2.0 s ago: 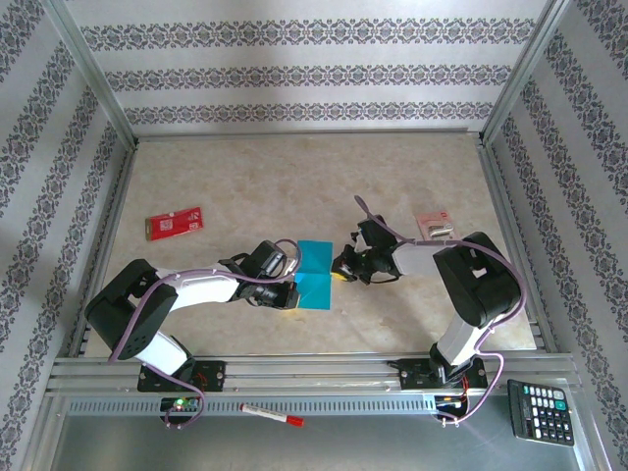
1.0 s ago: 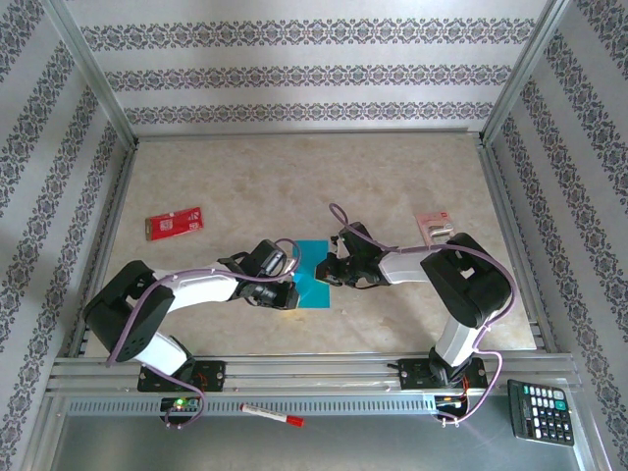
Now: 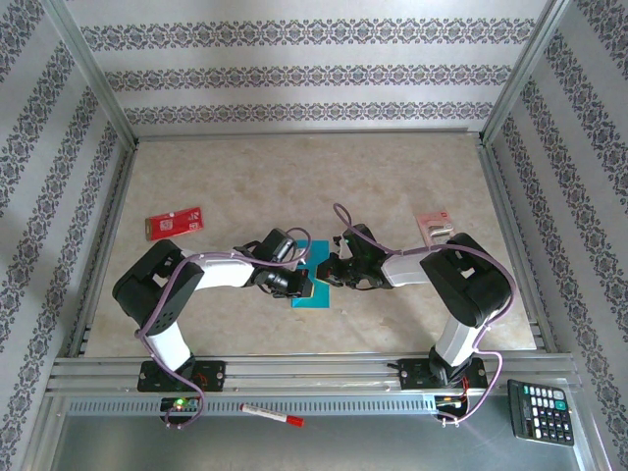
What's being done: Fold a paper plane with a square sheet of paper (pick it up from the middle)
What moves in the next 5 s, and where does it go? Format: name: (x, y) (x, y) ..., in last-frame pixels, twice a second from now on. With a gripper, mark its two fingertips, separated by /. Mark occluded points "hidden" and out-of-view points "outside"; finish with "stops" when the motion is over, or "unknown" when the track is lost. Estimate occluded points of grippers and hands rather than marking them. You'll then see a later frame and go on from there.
robot's left gripper: (311, 295)/(311, 295) (305, 301)/(305, 301) (294, 309)/(294, 309) (309, 291)/(309, 290) (306, 295)/(306, 295) (294, 306)/(295, 306) (298, 289)/(301, 289) (298, 277)/(300, 276) stops
robot's right gripper: (317, 277)/(317, 277) (316, 277)/(316, 277) (317, 278)/(317, 278) (317, 278)/(317, 278) (317, 278)/(317, 278) (317, 277)/(317, 277) (316, 278)/(316, 278) (328, 279)/(332, 279) (323, 297)/(330, 298) (322, 299)/(331, 301) (315, 294)/(325, 296)

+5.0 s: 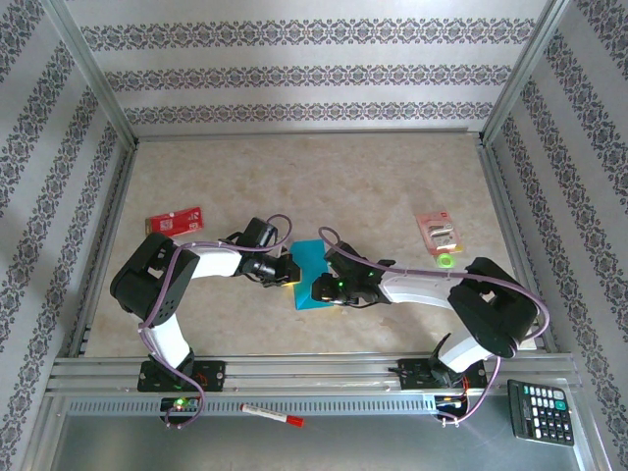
blue folded paper: (309, 274) (309, 274) (309, 274) (310, 273) (310, 273) (310, 273) (310, 273) (325, 264) (337, 267) (313, 288) (304, 290)
robot's left gripper: (300, 281)/(301, 280) (300, 281)/(301, 280) (300, 281)/(301, 280) (300, 281)/(301, 280) (300, 281)/(301, 280) (300, 281)/(301, 281) (300, 281)/(301, 281) (299, 275)/(306, 272) (269, 235)/(277, 230) (271, 251)/(277, 246) (301, 263)/(305, 261)
robot's right gripper: (315, 294)/(326, 296) (322, 300)/(334, 302) (321, 300)/(332, 302) (311, 293)/(323, 295) (313, 288)/(325, 290) (317, 293)/(323, 295) (324, 292)/(327, 293) (333, 285)/(333, 285) (331, 270)/(331, 270) (300, 308)/(300, 308) (295, 308)/(295, 308)

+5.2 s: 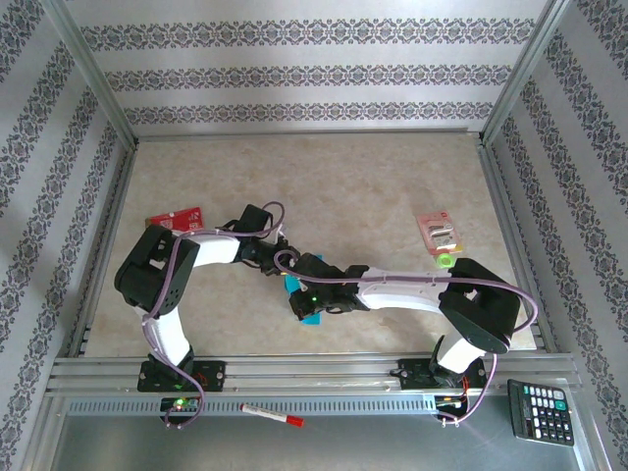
robot's right gripper: (295, 306)/(296, 305) (297, 307)/(301, 306) (298, 304)/(301, 303) (303, 294)/(303, 294) (309, 292)/(309, 292) stops

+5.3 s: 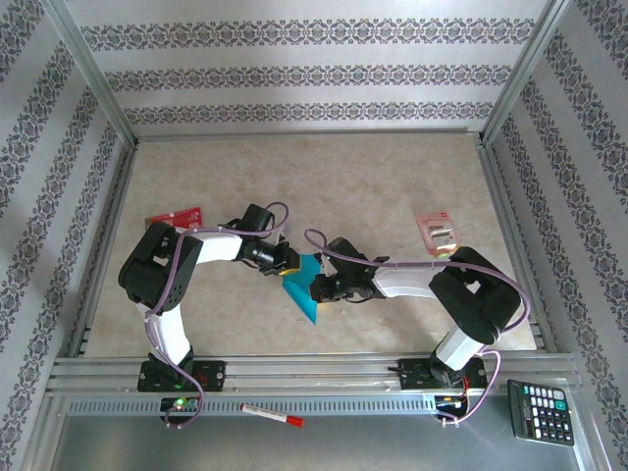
blue folded paper: (303, 283) (303, 283) (303, 283) (303, 283) (303, 283) (303, 283) (303, 283) (303, 283) (302, 276) (301, 267) (299, 260)
robot's left gripper: (297, 270)/(301, 269) (297, 270)/(301, 269) (298, 264)/(302, 262) (298, 268)/(301, 266) (297, 268)/(301, 267) (297, 268)/(301, 267) (297, 268)/(301, 267) (297, 268)/(301, 267) (297, 261)/(303, 258) (279, 253)/(284, 250) (300, 280)/(300, 280)
robot's right gripper: (313, 294)/(313, 294) (313, 294)/(313, 294) (313, 294)/(313, 294) (313, 294)/(313, 294) (312, 293)/(312, 293) (313, 294)/(313, 294) (313, 294)/(313, 294) (313, 294)/(313, 294) (314, 294)/(314, 294) (311, 279)/(311, 279) (308, 272)/(308, 272)

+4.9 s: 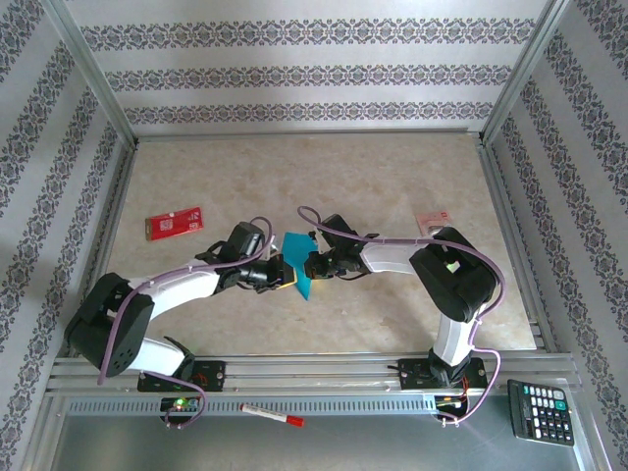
robot's left gripper: (296, 280)/(296, 280) (308, 289)/(309, 289) (309, 292)/(309, 292) (310, 294)/(310, 294) (312, 298)/(313, 297) (313, 292)/(313, 291) (306, 289)/(306, 288) (299, 278)/(299, 278) (297, 280)/(298, 280) (293, 272)/(294, 272) (291, 267)/(293, 266)

